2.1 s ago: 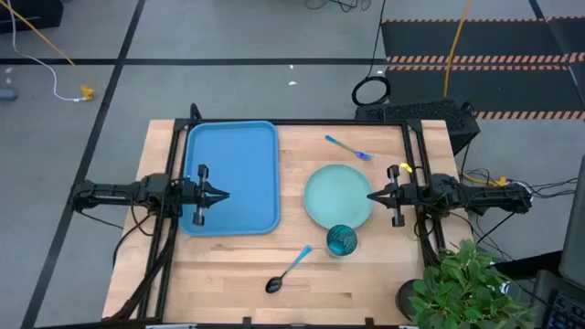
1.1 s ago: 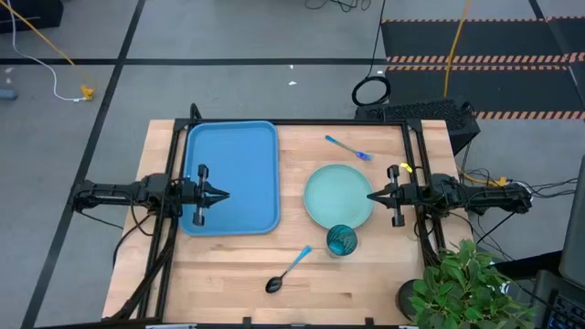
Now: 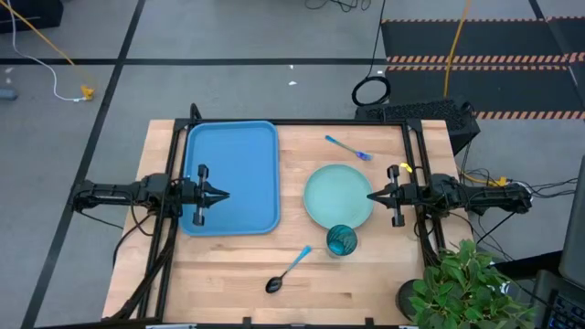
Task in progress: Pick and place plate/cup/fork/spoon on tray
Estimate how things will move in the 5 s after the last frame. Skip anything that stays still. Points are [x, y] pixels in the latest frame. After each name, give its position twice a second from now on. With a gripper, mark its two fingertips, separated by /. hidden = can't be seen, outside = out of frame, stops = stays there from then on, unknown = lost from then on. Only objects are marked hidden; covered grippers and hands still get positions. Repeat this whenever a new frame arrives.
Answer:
robot's left gripper: [230, 195]/[229, 197] [230, 195]/[229, 197] [230, 195]/[229, 197] [230, 195]/[229, 197] [230, 195]/[229, 197] [230, 195]/[229, 197] [228, 192]/[228, 194] [228, 179]/[227, 181] [248, 201]/[247, 203] [254, 212]/[253, 214] [257, 213]/[256, 215]
robot's right gripper: [368, 197]/[368, 197] [368, 197]/[368, 197] [368, 197]/[368, 197] [380, 180]/[380, 180] [357, 171]/[357, 171] [331, 175]/[331, 175] [334, 197]/[334, 197] [334, 218]/[334, 218] [338, 251]/[338, 249] [343, 271]/[342, 262] [342, 263]/[341, 253]

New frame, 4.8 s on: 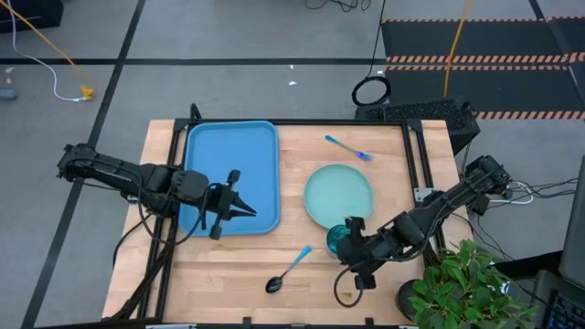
teal translucent cup: [341, 241] [341, 241] [341, 241] [339, 241] [336, 238] [311, 204] [294, 163] [287, 136] [279, 128] [272, 120] [271, 122]
robot's left gripper: [257, 213]/[256, 215] [257, 213]/[256, 215] [258, 212]/[257, 215] [258, 212]/[258, 214] [258, 212]/[257, 214] [258, 212]/[257, 215] [258, 212]/[258, 214] [259, 193]/[259, 195] [254, 174]/[254, 176] [248, 166]/[248, 168] [245, 159]/[245, 161]
robot's right gripper: [340, 264]/[339, 255] [343, 262]/[341, 253] [342, 257]/[341, 254] [343, 255]/[342, 247] [336, 252]/[336, 251] [315, 213]/[315, 213] [297, 176]/[297, 176] [291, 142]/[291, 142] [273, 125]/[273, 125] [268, 120]/[268, 120] [272, 129]/[272, 129]

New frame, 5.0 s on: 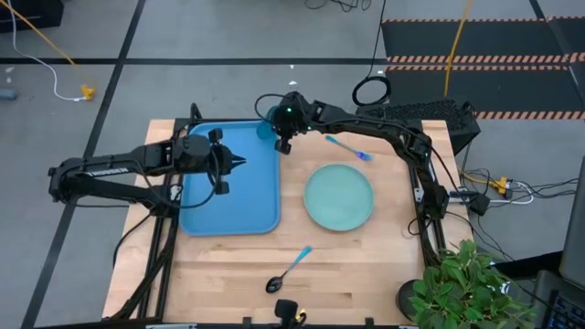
teal translucent cup: [271, 122] [272, 127] [272, 127] [271, 129] [271, 129] [271, 129] [271, 128] [271, 130] [273, 134] [272, 140] [268, 153]
robot's left gripper: [245, 159]/[245, 161] [249, 147]/[249, 149] [256, 141]/[257, 142] [257, 141]/[257, 142] [255, 137]/[257, 142] [258, 136]/[261, 143] [259, 139]/[261, 143] stops
robot's right gripper: [272, 129]/[272, 129] [272, 133]/[272, 132] [272, 133]/[272, 132] [273, 134]/[274, 133] [274, 135]/[274, 134] [273, 134]/[273, 133] [272, 133]/[273, 133] [271, 136]/[271, 133] [264, 131]/[265, 124] [263, 125]/[264, 118] [267, 139]/[269, 132]

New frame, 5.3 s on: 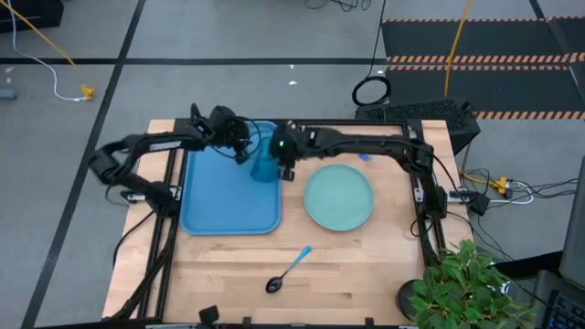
teal translucent cup: [266, 160] [262, 159] [255, 158] [258, 155] [261, 151] [259, 147] [256, 143] [259, 143] [264, 143] [266, 141] [266, 138]
robot's left gripper: [250, 138]/[252, 143] [246, 168]/[246, 175] [245, 166]/[250, 182] [251, 160]/[253, 165] [265, 146]/[265, 146] [256, 137]/[256, 137] [255, 141]/[255, 142] [248, 147]/[251, 159] [254, 144]/[257, 154] [262, 143]/[264, 151] [266, 136]/[266, 137]
robot's right gripper: [276, 158]/[278, 151] [292, 185]/[293, 178] [309, 188]/[311, 180] [326, 188]/[328, 180] [332, 187]/[334, 179] stops

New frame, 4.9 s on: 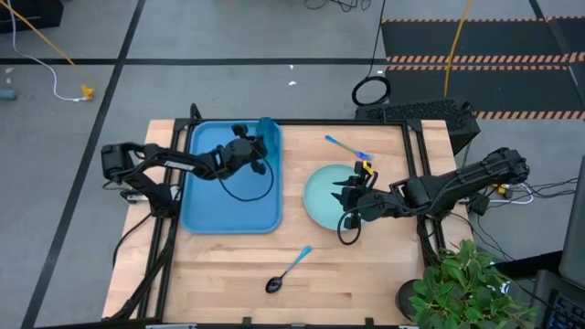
teal translucent cup: [267, 139] [263, 136] [265, 118] stops
robot's left gripper: [264, 138]/[265, 138] [264, 124]/[264, 124] [261, 99]/[261, 100] [261, 112]/[261, 113] [260, 110]/[260, 110] [260, 107]/[263, 111] [259, 104]/[264, 112] [254, 104]/[259, 114] [270, 177]/[268, 184] [277, 195]/[276, 202] [277, 201]/[276, 207]
robot's right gripper: [331, 191]/[333, 182] [331, 191]/[333, 182] [331, 191]/[333, 183] [331, 191]/[333, 183] [331, 191]/[333, 183] [331, 191]/[333, 183] [331, 191]/[333, 183] [331, 193]/[333, 184] [337, 213]/[338, 204] [334, 230]/[334, 222] [330, 235]/[330, 223]

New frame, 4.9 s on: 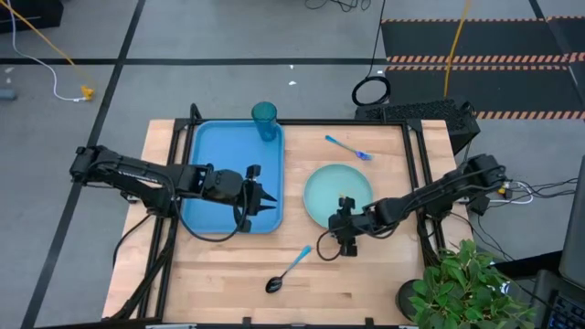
mint green plate: [338, 196] [338, 196] [339, 194] [332, 191] [326, 189] [313, 191] [301, 195] [297, 194] [287, 191] [262, 185] [242, 181]
robot's left gripper: [277, 201]/[276, 207] [278, 201]/[277, 207] [279, 202]/[278, 208] [280, 202]/[279, 208] [280, 202]/[279, 208] [279, 216]/[276, 230] [288, 217]/[285, 230] [286, 225]/[285, 227] [281, 224]/[281, 224] [263, 219]/[263, 220] [249, 212]/[249, 213]
robot's right gripper: [330, 235]/[330, 223] [333, 230]/[332, 224] [335, 228]/[335, 224] [335, 228]/[335, 227] [333, 222]/[333, 222] [323, 224]/[323, 224] [318, 229]/[318, 229] [317, 227]/[317, 227] [310, 231]/[308, 223] [317, 218]/[316, 207] [320, 216]/[319, 204]

